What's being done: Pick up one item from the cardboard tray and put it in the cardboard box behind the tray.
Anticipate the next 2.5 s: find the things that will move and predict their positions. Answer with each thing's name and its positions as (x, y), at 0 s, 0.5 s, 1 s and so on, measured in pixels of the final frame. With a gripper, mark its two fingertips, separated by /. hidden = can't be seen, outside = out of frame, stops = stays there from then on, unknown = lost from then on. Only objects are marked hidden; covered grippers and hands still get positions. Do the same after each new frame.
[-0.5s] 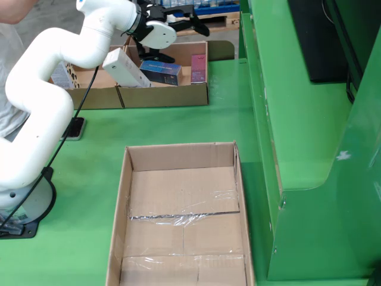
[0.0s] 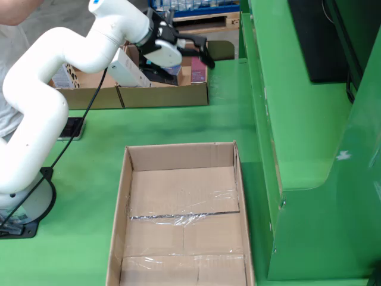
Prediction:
robot's right gripper: (174, 74)/(210, 64) (163, 99)/(198, 115) (129, 93)/(159, 123) (102, 88)/(123, 126) (97, 90)/(112, 135) (85, 98)/(99, 144)

